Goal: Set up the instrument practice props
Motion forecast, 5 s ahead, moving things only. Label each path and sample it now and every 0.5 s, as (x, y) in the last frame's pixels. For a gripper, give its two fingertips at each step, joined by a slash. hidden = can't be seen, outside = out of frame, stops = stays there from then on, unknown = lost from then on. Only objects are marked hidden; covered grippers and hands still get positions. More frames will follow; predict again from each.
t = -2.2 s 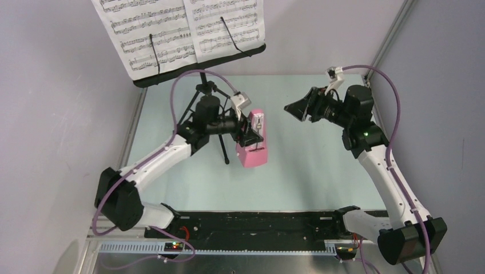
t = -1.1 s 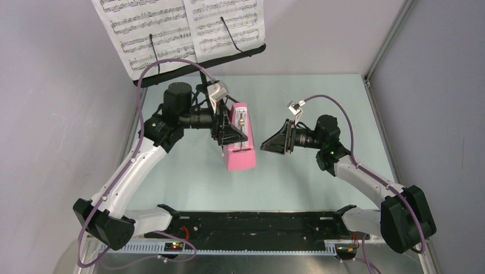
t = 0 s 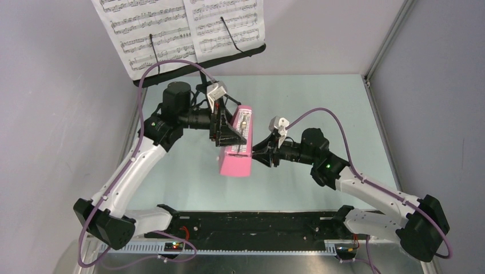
pink metronome: (237, 144) (236, 145) (237, 144) (237, 142) (239, 138) (240, 133) (242, 130) (252, 138) (262, 147) (261, 151) (261, 152)
clear plastic metronome cover: (242, 132) (243, 134) (245, 134) (244, 132) (246, 131) (249, 129) (251, 128) (258, 134) (265, 140) (266, 143) (267, 144)
robot's left gripper: (244, 129)/(247, 141) (245, 130)/(248, 141) (246, 130)/(249, 141) (247, 126)/(248, 140) (248, 116)/(248, 135) (245, 109)/(247, 131) (251, 116)/(251, 136) (248, 122)/(251, 140) (261, 126)/(270, 139) (256, 135)/(269, 145) (259, 134)/(275, 147)
robot's right gripper: (248, 154)/(250, 149) (247, 156)/(247, 154) (247, 155)/(247, 155) (249, 149)/(249, 149) (254, 134)/(254, 134) (251, 122)/(251, 122) (248, 129)/(248, 129) (281, 117)/(278, 130) (304, 125)/(308, 136) (306, 132)/(312, 139) (303, 133)/(313, 142)

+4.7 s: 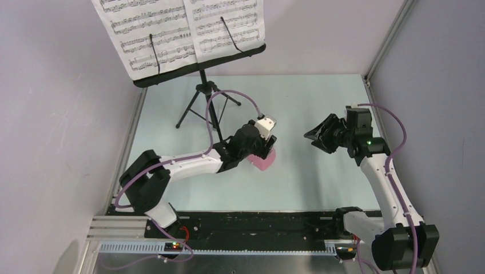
pink metronome: (261, 152) (261, 152) (261, 152) (261, 152) (261, 152) (260, 154) (260, 162) (262, 170) (253, 166) stops
clear plastic metronome cover: (267, 144) (267, 144) (267, 146) (267, 146) (267, 146) (265, 148) (266, 156) (269, 163) (263, 160) stops
robot's left gripper: (259, 136)/(272, 145) (260, 128)/(277, 143) (249, 122)/(265, 139) (243, 128)/(254, 144) (244, 132)/(251, 149) (244, 136)/(249, 151) (244, 137)/(249, 152) (253, 146)/(253, 164) (255, 148)/(254, 167) (258, 151)/(255, 169) (262, 155)/(259, 168)
robot's right gripper: (306, 135)/(312, 142) (301, 129)/(312, 137) (279, 127)/(293, 122) (263, 142)/(275, 131) (258, 141)/(266, 132) (255, 142)/(261, 134) (259, 154)/(263, 145) (259, 157)/(263, 148) (254, 155)/(257, 143) stops

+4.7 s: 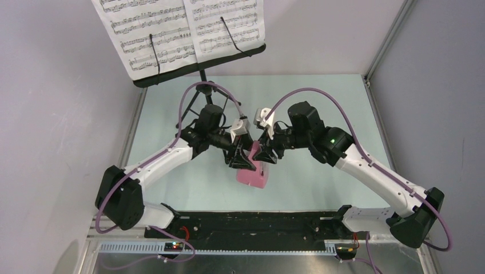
pink metronome: (253, 167) (257, 167) (260, 167) (263, 167) stops
clear plastic metronome cover: (263, 160) (266, 160) (269, 160) (271, 160) (272, 160) (273, 160) (273, 160) (272, 160) (273, 160) (274, 159) (277, 157)
robot's left gripper: (260, 155)/(257, 168) (264, 154)/(261, 167) (264, 157)/(262, 171) (268, 155)/(267, 170) (269, 155)/(267, 169) stops
robot's right gripper: (253, 157)/(255, 146) (256, 157)/(260, 146) (258, 161)/(262, 150) (257, 157)/(263, 145) (266, 161)/(269, 149) (271, 160)/(275, 148) (270, 158)/(272, 148) (267, 157)/(269, 149) (271, 158)/(274, 149) (273, 160)/(275, 150) (279, 161)/(281, 151)

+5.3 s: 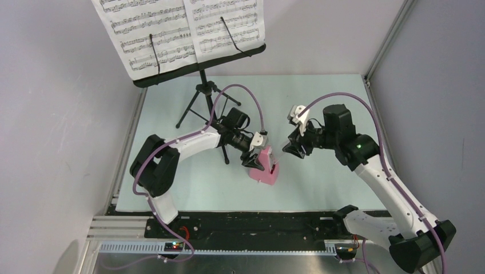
clear plastic metronome cover: (283, 153) (299, 143) (305, 148) (306, 155) stops
robot's left gripper: (269, 155)/(264, 169) (269, 154)/(265, 168) (269, 154)/(266, 167) (269, 154)/(265, 168) (260, 155)/(257, 173) (258, 155)/(255, 174) (261, 152)/(259, 172) (269, 152)/(266, 170) (269, 154)/(267, 168) (269, 153)/(267, 167) (269, 148)/(267, 163)
robot's right gripper: (284, 148)/(288, 138) (306, 127)/(315, 127) (311, 138)/(317, 144) (313, 137)/(325, 147) (287, 140)/(296, 140) (274, 153)/(279, 152) (275, 150)/(280, 148) (276, 156)/(280, 152) (273, 158)/(277, 154) (272, 156)/(275, 154) (274, 150)/(278, 149)

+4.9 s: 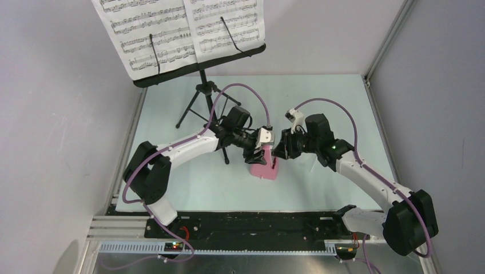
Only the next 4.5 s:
robot's left gripper: (268, 150)/(267, 164) (267, 148)/(266, 162) (269, 151)/(266, 166) (271, 155)/(267, 169) (271, 149)/(266, 169) (265, 149)/(261, 170) (250, 147)/(251, 170) (204, 146)/(221, 166) (141, 156)/(166, 156) (131, 159)/(156, 155)
robot's right gripper: (273, 152)/(277, 151) (271, 148)/(275, 146) (274, 133)/(275, 132) (282, 114)/(285, 113) (290, 118)/(295, 119) (292, 119)/(299, 122) (300, 111)/(315, 117) (315, 104)/(332, 111) (335, 116)/(353, 129) (378, 114)/(403, 133)

